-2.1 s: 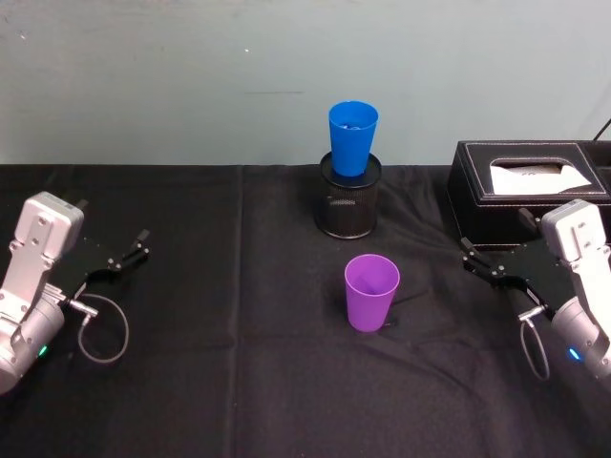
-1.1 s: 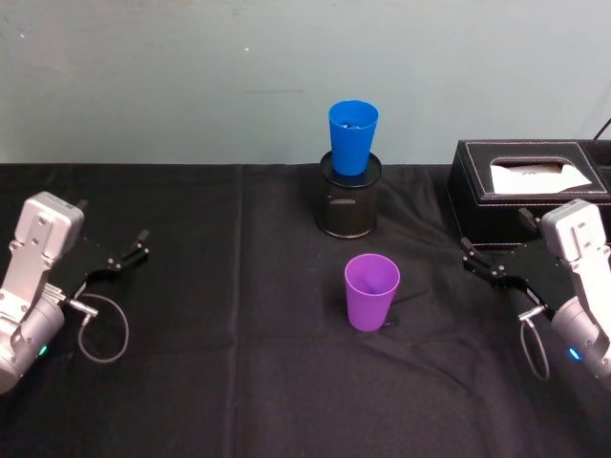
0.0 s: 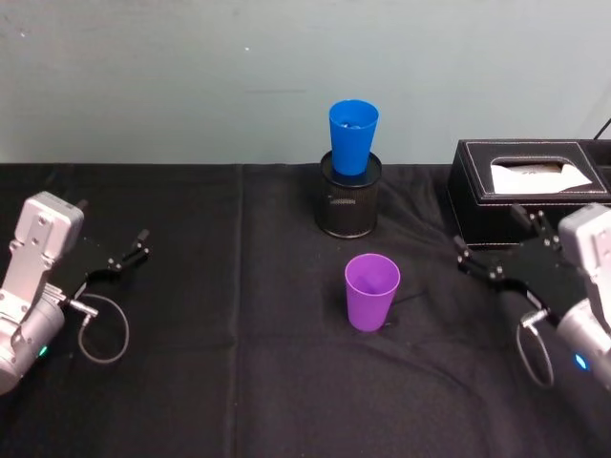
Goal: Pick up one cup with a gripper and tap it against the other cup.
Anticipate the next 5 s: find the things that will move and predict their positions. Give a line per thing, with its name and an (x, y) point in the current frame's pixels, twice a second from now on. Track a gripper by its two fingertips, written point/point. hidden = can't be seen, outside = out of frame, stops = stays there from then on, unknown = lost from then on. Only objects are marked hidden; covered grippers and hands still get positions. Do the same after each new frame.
purple plastic cup: (370, 291) (370, 291) (370, 291) (370, 291) (370, 291) (369, 290) (369, 281) (375, 239) (375, 216) stops
robot's right gripper: (458, 243)/(512, 211) (416, 326)/(464, 287) (373, 328)/(417, 289) (352, 301)/(396, 265) (340, 293)/(382, 258) (339, 290)/(379, 258) (342, 278)/(375, 251) (344, 233)/(379, 205) (343, 205)/(379, 178) stops

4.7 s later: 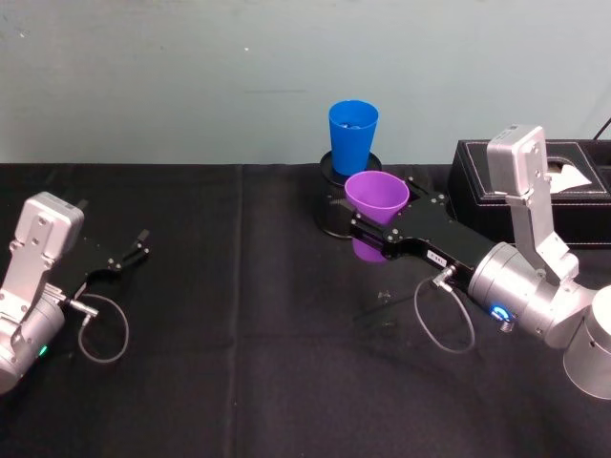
purple plastic cup: (375, 214) (375, 215) (375, 215) (375, 215) (375, 215) (375, 215) (375, 215) (375, 215) (371, 203) (365, 183) (362, 170)
robot's right gripper: (343, 207)/(379, 180) (344, 207)/(379, 181) (344, 207)/(379, 181) (344, 207)/(379, 181) (344, 207)/(379, 181) (344, 207)/(379, 181) (344, 207)/(379, 181) (344, 207)/(379, 181) (334, 196)/(367, 173) (333, 172)/(366, 151) (335, 159)/(368, 140)

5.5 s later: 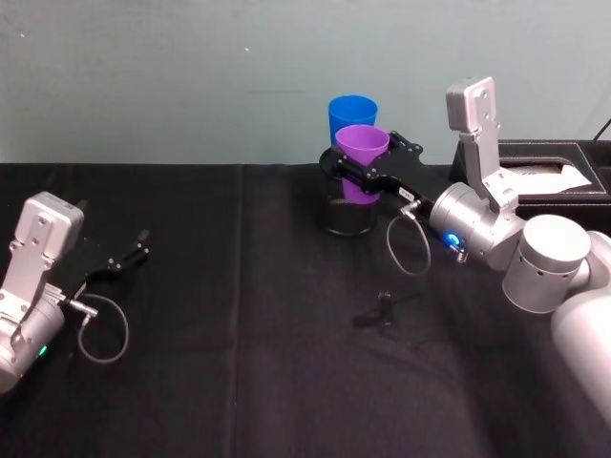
purple plastic cup: (362, 162) (361, 155) (360, 151) stops
robot's right gripper: (334, 151)/(367, 133) (333, 143)/(366, 125) (332, 139)/(365, 121) stops

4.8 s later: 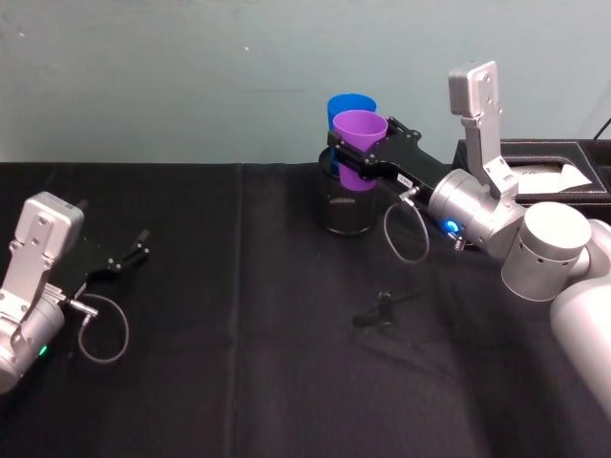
purple plastic cup: (359, 148) (357, 154) (358, 178) (361, 219) (361, 273) (356, 288) (356, 290) stops
robot's right gripper: (331, 137)/(364, 119) (331, 137)/(364, 119) (324, 171)/(358, 152) (331, 211)/(366, 188) (333, 267)/(368, 242) (328, 282)/(362, 258) (325, 285)/(365, 256) (329, 265)/(377, 230) (391, 238)/(448, 217) (431, 253)/(489, 242) (424, 258)/(480, 247)

